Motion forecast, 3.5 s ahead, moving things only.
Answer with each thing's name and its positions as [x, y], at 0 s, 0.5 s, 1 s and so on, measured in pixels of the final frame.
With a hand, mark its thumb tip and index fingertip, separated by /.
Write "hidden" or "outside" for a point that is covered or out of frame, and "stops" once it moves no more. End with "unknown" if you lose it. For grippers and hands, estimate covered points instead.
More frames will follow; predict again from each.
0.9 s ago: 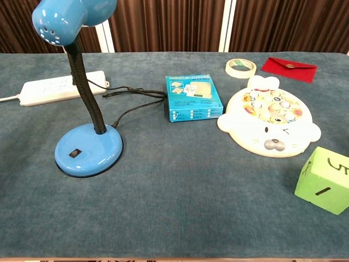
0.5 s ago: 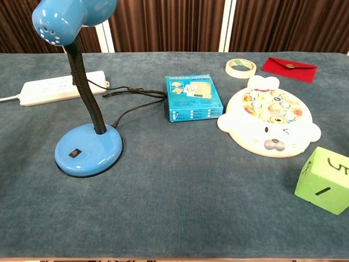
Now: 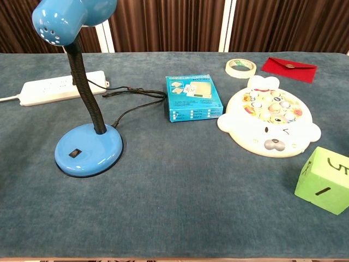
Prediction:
five-fingered robot hand: outside outside [19, 171]/[58, 128] [33, 182]/[71, 141] [39, 188]/[77, 150] [41, 191]/[77, 152] [42, 188]/[77, 151] outside

